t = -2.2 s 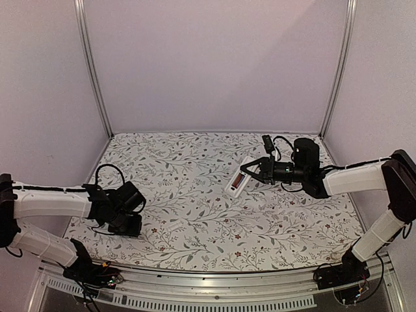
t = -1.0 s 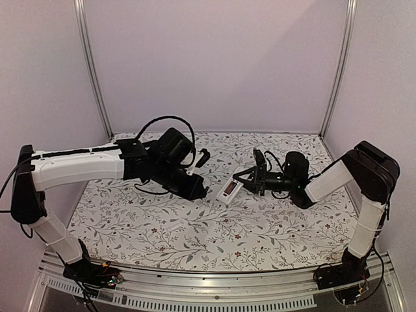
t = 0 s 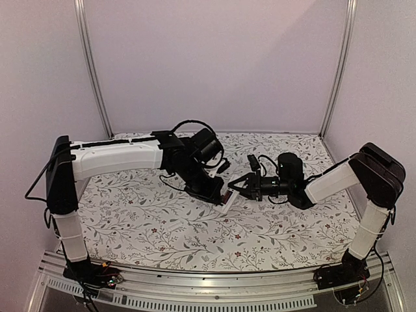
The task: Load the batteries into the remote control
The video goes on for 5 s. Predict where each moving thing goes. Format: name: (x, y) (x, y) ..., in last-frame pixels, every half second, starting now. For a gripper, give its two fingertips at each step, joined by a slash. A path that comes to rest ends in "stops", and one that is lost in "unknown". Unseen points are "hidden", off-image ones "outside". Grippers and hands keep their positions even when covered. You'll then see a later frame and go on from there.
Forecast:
white remote control: (229, 194) (230, 193) (229, 192) (227, 191) (227, 191) (225, 187) (224, 186) stops
purple battery: (222, 198) (225, 196) (225, 195) (223, 194) (223, 193) (222, 190) (221, 188) stops
robot's left gripper: (218, 203)/(220, 203) (221, 200)/(223, 200) (219, 198)/(225, 200) (216, 189)/(226, 192) (203, 182)/(219, 191) (203, 191)/(218, 201) (207, 190)/(219, 196) (208, 190)/(219, 195) (213, 193)/(220, 196) (216, 193)/(221, 194) (212, 189)/(221, 190)
robot's right gripper: (229, 186)/(230, 188) (229, 185)/(230, 187) (229, 184)/(230, 187) (228, 182)/(229, 185) (228, 183)/(228, 186) (226, 180)/(227, 183) (225, 176)/(224, 179) stops

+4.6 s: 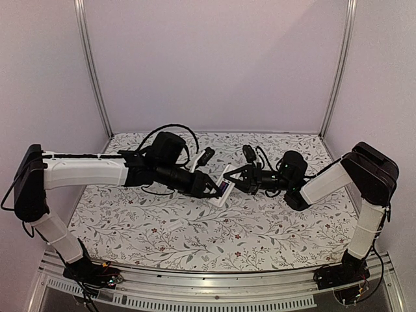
white remote control: (224, 186) (224, 184) (222, 186) (221, 189) (220, 190) (220, 189) (224, 185) (234, 178) (237, 187) (228, 199) (226, 200)
purple battery: (222, 188) (222, 186) (220, 188) (219, 191) (218, 194) (218, 192) (222, 187) (232, 182) (235, 190) (224, 203) hidden
robot's left gripper: (216, 193)/(221, 194) (211, 189)/(221, 190) (210, 188)/(222, 188) (213, 184)/(222, 184) (212, 187)/(219, 189) (209, 191)/(217, 193) (209, 189)/(217, 193) (190, 176)/(205, 181) (171, 195)/(185, 201) (196, 195)/(212, 204) (216, 198)/(232, 206)
robot's right gripper: (224, 176)/(224, 179) (224, 174)/(224, 177) (224, 174)/(223, 176) (222, 177)/(221, 179) (221, 179)/(221, 182) (222, 179)/(221, 182) (223, 178)/(223, 180) (238, 165)/(238, 167) (241, 176)/(243, 178) (226, 191)/(228, 192) (221, 190)/(224, 192)

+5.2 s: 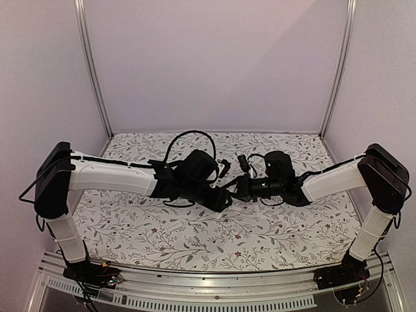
white remote control: (226, 200) (221, 205) (216, 215) (214, 219) stops
white battery cover: (174, 226) (174, 226) (174, 226) (174, 226) (174, 226) (174, 226) (174, 226) (174, 226) (174, 226) (175, 226) (184, 191)
robot's left gripper: (218, 197)/(231, 203) (215, 201)/(225, 207) (213, 212)/(222, 220) (210, 216)/(218, 225) (208, 212)/(219, 228) (166, 175)/(184, 181) (140, 172)/(160, 171) (134, 173)/(154, 171) (134, 173)/(154, 170) (134, 174)/(155, 172) (129, 162)/(150, 160)
robot's right gripper: (221, 190)/(223, 192) (220, 187)/(227, 192) (248, 175)/(260, 182) (272, 166)/(290, 170) (275, 166)/(294, 167) (249, 174)/(263, 171) (196, 206)/(205, 200) (181, 219)/(187, 215) (181, 222)/(185, 219) (181, 221)/(183, 220) (192, 211)/(192, 211)

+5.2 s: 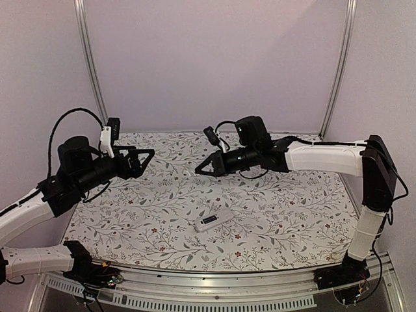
white battery cover: (189, 172) (190, 146) (195, 147) (194, 148) (194, 149) (193, 152) (192, 160) (197, 173) (199, 177) stops
robot's left gripper: (136, 149)/(154, 152) (172, 159)/(185, 182) (179, 146)/(194, 170) (191, 146)/(202, 164) (194, 146)/(199, 154) (190, 151)/(194, 158) (192, 170)/(195, 177) (196, 176)/(199, 183) (199, 179)/(202, 186) (186, 173)/(194, 196) (187, 173)/(193, 192)
robot's right gripper: (196, 173)/(196, 173) (192, 146)/(192, 146) (195, 150)/(195, 150) (193, 152)/(193, 153) (193, 151)/(193, 152) (206, 156)/(206, 164) (211, 171)/(214, 172) (207, 178)/(211, 177) (207, 178)/(209, 178) (211, 176)/(211, 176) (209, 174)/(209, 175)

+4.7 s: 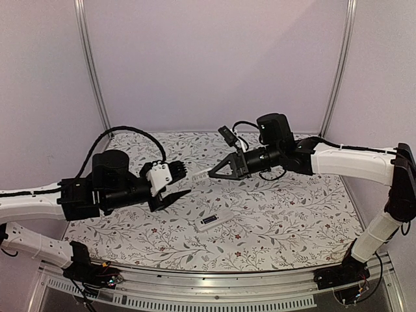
white battery cover: (201, 175) (199, 174) (199, 173) (199, 173) (198, 181) (199, 199) (204, 214) (206, 219) stops
robot's left gripper: (182, 170)/(190, 191) (188, 173)/(193, 190) (192, 173)/(196, 183) (193, 173)/(196, 183) (191, 177)/(194, 184) (190, 207)/(193, 213) (201, 216)/(203, 221) (204, 216)/(206, 221) stops
robot's right gripper: (210, 175)/(210, 175) (208, 174)/(208, 174) (208, 175)/(208, 175) (208, 175)/(208, 175) (216, 171)/(219, 176) (226, 177)/(232, 181) (226, 185)/(232, 189) (227, 193)/(231, 197) (228, 198)/(231, 200) stops

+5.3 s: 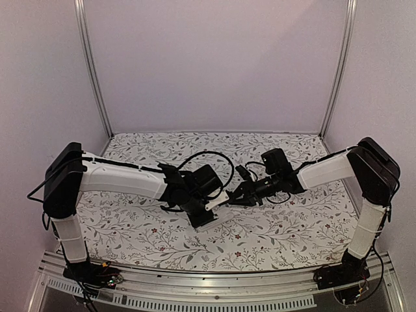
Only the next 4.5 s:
robot's left gripper: (205, 215)/(208, 220) (203, 216)/(206, 221) (204, 216)/(206, 221) (205, 216)/(207, 221) (203, 216)/(207, 224) (202, 215)/(207, 226) (199, 200)/(207, 212) (199, 209)/(205, 221) (198, 211)/(204, 222) (193, 214)/(199, 225)

